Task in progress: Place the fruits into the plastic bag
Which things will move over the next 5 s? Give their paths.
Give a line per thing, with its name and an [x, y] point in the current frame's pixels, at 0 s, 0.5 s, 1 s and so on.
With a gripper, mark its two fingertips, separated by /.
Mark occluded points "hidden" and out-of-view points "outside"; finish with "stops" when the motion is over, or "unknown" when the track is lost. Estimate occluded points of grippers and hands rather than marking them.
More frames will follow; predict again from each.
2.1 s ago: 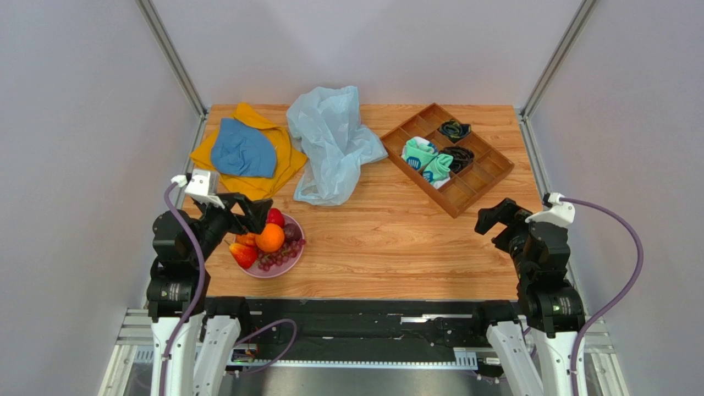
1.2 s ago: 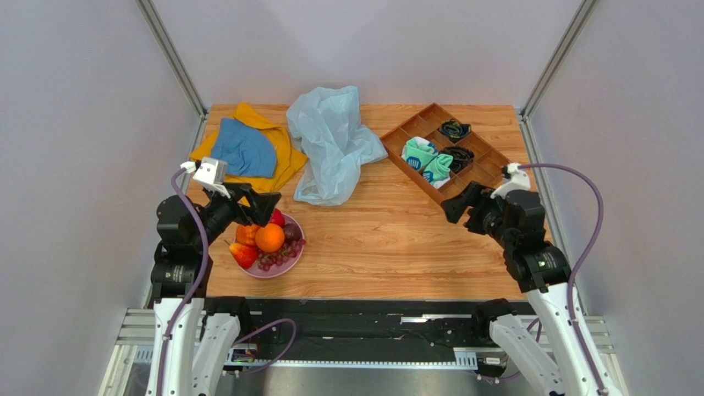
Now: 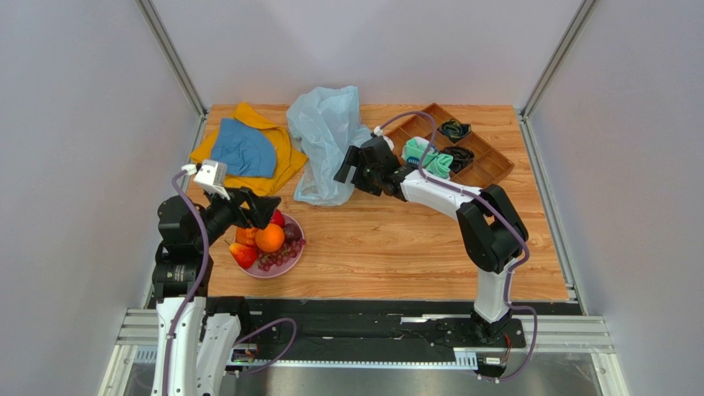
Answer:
light blue plastic bag: [331, 145] [347, 147] [386, 173] [426, 215] [430, 223] [430, 225] [430, 224] [426, 221] [401, 208] [395, 218] [396, 223]
robot's left gripper: [252, 190]/[279, 197] [254, 190]/[280, 197] [262, 189]/[286, 199] [293, 210]/[310, 219] [337, 220]/[355, 227] [372, 207]/[391, 214] [380, 208]/[398, 214] [382, 205]/[382, 205] [340, 213]/[340, 213] [335, 246]/[335, 246] [339, 238]/[355, 246]
robot's right gripper: [337, 176]/[360, 185] [347, 168]/[347, 168] [398, 159]/[398, 159] [430, 212]/[430, 212] [445, 228]/[445, 228] [447, 234]/[447, 234] [446, 237]/[446, 237] [447, 237]/[447, 237] [451, 226]/[451, 226] [441, 217]/[467, 227] [449, 245]/[475, 256]

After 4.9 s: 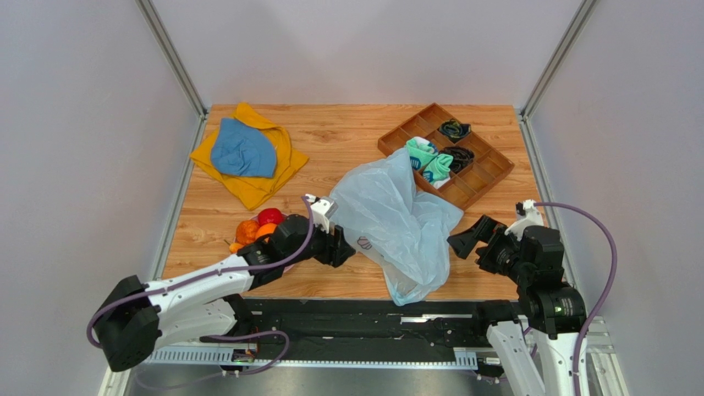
light blue plastic bag: [396, 223] [394, 221] [393, 221] [392, 210] [392, 208] [394, 209] [387, 205] [365, 195] [347, 201] [344, 183] [338, 179]
robot's left gripper: [340, 242]/[355, 250] [327, 233]/[349, 241] [315, 240]/[341, 249] [313, 234]/[340, 243] [323, 223]/[349, 234] [333, 219]/[352, 226] [344, 214]/[344, 214] [331, 206]/[331, 206] [313, 199]/[313, 199] [306, 182]/[306, 182] [288, 181]/[288, 181]
robot's right gripper: [449, 238]/[476, 249] [438, 258]/[463, 269] [419, 258]/[438, 265] [421, 247]/[421, 247] [419, 240]/[419, 240] [418, 241]/[418, 241] [423, 240]/[423, 240] [411, 203]/[426, 206] [416, 195]/[442, 196] [341, 247]/[367, 234] [279, 238]/[306, 226]

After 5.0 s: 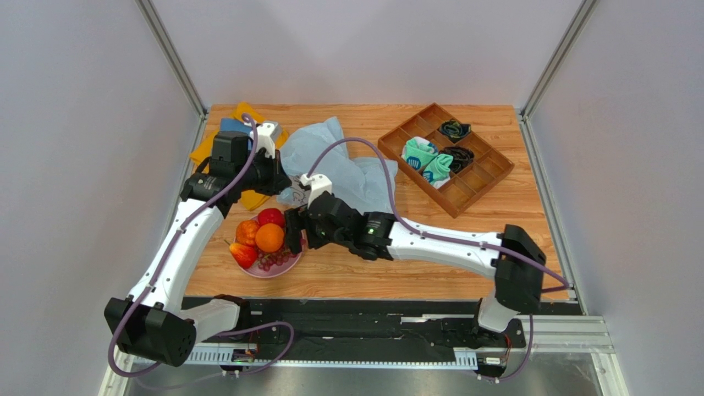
light blue plastic bag: [339, 179] [328, 180] [321, 179] [320, 179] [319, 179] [322, 179] [339, 179] [349, 206] [352, 219] [350, 222] [352, 225]
round orange: [269, 238] [269, 238] [269, 238] [269, 238] [271, 239] [285, 240] [321, 224] [368, 203] [364, 200] [364, 216] hidden
robot's left gripper: [290, 182]/[290, 182] [279, 181]/[279, 181] [268, 183]/[268, 183] [265, 186]/[265, 186] [267, 185]/[267, 185] [268, 185]/[268, 185] [296, 184]/[296, 184] [322, 209]/[322, 209] [341, 220]/[341, 220] [346, 218]/[346, 218] [350, 211]/[350, 211]
robot's right gripper: [285, 239]/[312, 227] [263, 238]/[291, 226] [257, 236]/[284, 224] [257, 239]/[284, 227] [262, 240]/[279, 232] [277, 245]/[294, 237] [313, 228]/[333, 222] [360, 198]/[383, 196] [360, 198]/[383, 195] [353, 212]/[375, 210] [364, 220]/[395, 213]

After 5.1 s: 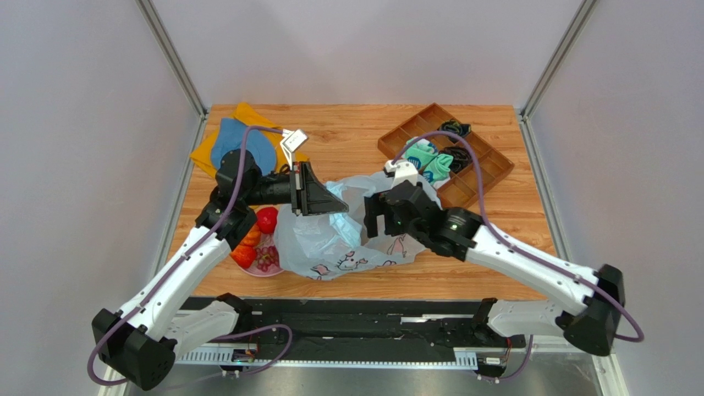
light blue plastic bag: [352, 225] [352, 222] [353, 220] [371, 209] stops
robot's left gripper: [348, 206]/[348, 206] [342, 198]/[342, 198] [341, 199]/[341, 199] [341, 185]/[341, 185] [325, 193]/[338, 196] [279, 168]/[301, 178] [234, 184]/[262, 180] [262, 213]/[282, 214] [272, 225]/[287, 227] [277, 230]/[290, 232] [283, 233]/[289, 234]
robot's right gripper: [366, 221]/[398, 213] [419, 216]/[456, 211] [440, 215]/[442, 215] [458, 186]/[458, 186] [446, 207]/[446, 207] [445, 205]/[445, 205] [442, 204]/[442, 204] stops

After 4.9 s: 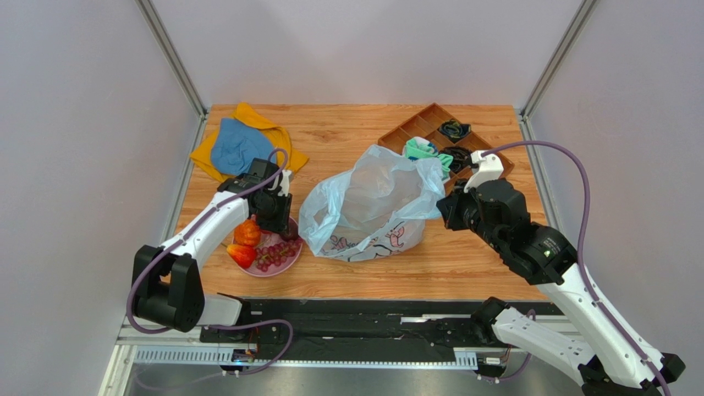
dark purple round fruit: [288, 232] [288, 231] [289, 231] [294, 218] [292, 201] [306, 186] [364, 191] [370, 203] [366, 221] hidden [356, 242]
robot's left gripper: [281, 232]/[288, 233] [287, 232]/[288, 232] [288, 231]/[288, 231] [290, 222]/[290, 222] [281, 204]/[281, 204] [284, 191]/[284, 191] [354, 201]/[354, 201] [358, 200]/[358, 200] [361, 220]/[363, 222] [359, 215]/[376, 231] [366, 199]/[382, 222]

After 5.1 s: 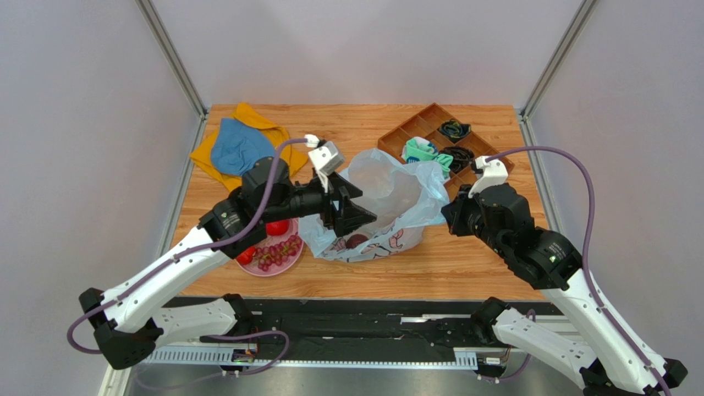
robot's left gripper: [363, 193]/[377, 216] [305, 166]/[326, 180] [267, 177]/[294, 178] [231, 213]/[260, 201] [215, 242]/[238, 218] [230, 265]/[246, 237] [236, 268]/[248, 241] [240, 268]/[250, 245] stops

